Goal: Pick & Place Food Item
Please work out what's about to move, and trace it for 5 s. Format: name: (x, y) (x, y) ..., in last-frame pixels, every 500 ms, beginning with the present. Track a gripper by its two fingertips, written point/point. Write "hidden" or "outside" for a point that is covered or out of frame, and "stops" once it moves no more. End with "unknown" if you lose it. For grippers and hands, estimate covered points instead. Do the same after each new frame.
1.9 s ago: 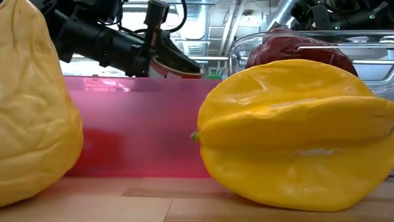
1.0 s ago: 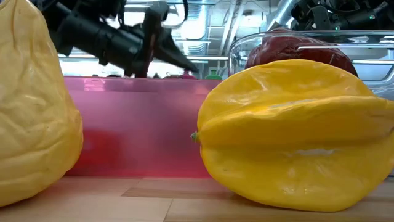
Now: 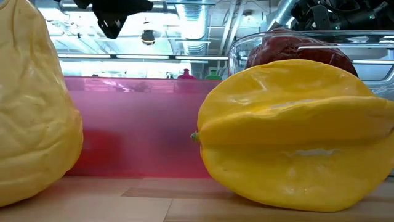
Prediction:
pale yellow wrinkled toy food: (26, 108) (26, 108) (26, 108) (26, 108) (26, 108) (26, 108) (26, 108) (49, 70) (71, 32) (142, 0) (232, 8)
robot's left gripper: (154, 7)/outside outside outside outside outside outside (92, 10)/outside (67, 75)/outside (37, 84)/outside outside outside
robot's right gripper: (260, 52)/(260, 52) (259, 50)/(259, 50) (259, 50)/(259, 50) (260, 52)/(260, 52) (261, 54)/(261, 54) (261, 57)/(261, 57) stops

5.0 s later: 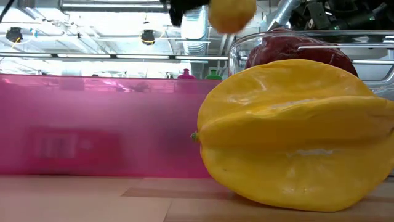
pale yellow wrinkled toy food: (232, 8) (241, 75) (242, 90) (243, 102) stops
robot's left gripper: outside (238, 56)/(242, 51) (235, 68)/(241, 61) (233, 36)/(242, 15) outside outside (274, 20)/outside (250, 61)/(265, 29) (247, 87)/(264, 70) (252, 64)/(268, 35) outside
robot's right gripper: (261, 58)/(261, 58) (262, 56)/(262, 56) (262, 56)/(262, 56) (262, 56)/(262, 56) (266, 49)/(266, 49) (266, 48)/(266, 48) (267, 50)/(267, 50) stops

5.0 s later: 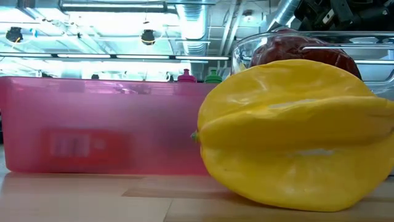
pale yellow wrinkled toy food: (243, 102) (243, 102) (243, 102) hidden hidden hidden (242, 103) (240, 106) stops
yellow starfruit: (298, 135) (298, 135) (298, 135) (299, 126) (307, 79) (314, 33) (319, 5) hidden hidden hidden hidden
robot's left gripper: outside outside (288, 65)/(326, 44) (268, 101)/(294, 94) (285, 71)/(287, 69) outside (305, 13)/(306, 12) (306, 67)/(307, 66) (300, 72)/(308, 67) (294, 30)/(306, 14) (262, 4)/outside
robot's right gripper: (267, 53)/(267, 53) (269, 58)/(269, 58) (271, 64)/(271, 64) (272, 65)/(272, 65) (272, 65)/(272, 65) (271, 58)/(271, 58) (272, 48)/(272, 48) (273, 51)/(273, 51) (273, 51)/(273, 51) (273, 49)/(273, 49) (284, 31)/(284, 31)

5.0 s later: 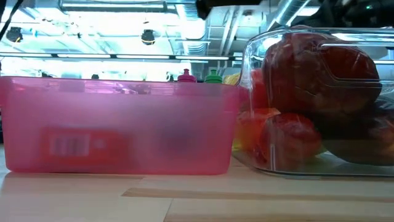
robot's left gripper: (262, 4)/outside outside (143, 11)/(142, 10) (113, 11)/(112, 10) (87, 1)/outside (86, 4)/(85, 3) (85, 3)/(85, 2) (85, 3)/(84, 2) (86, 6)/(85, 5) (96, 42)/(95, 42) (98, 58)/(97, 57)
robot's right gripper: (284, 31)/(284, 31) (300, 29)/(300, 29) (300, 26)/(300, 26) (315, 1)/(315, 1) outside (338, 0)/(338, 1) outside (323, 34)/(323, 34) (320, 46)/(320, 46) stops

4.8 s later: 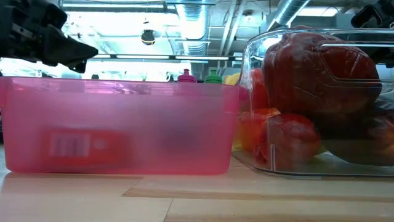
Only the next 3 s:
robot's left gripper: (98, 53)/(97, 52) (99, 64)/(98, 63) (99, 68)/(98, 68) (97, 42)/(96, 41) (97, 38)/(96, 37) stops

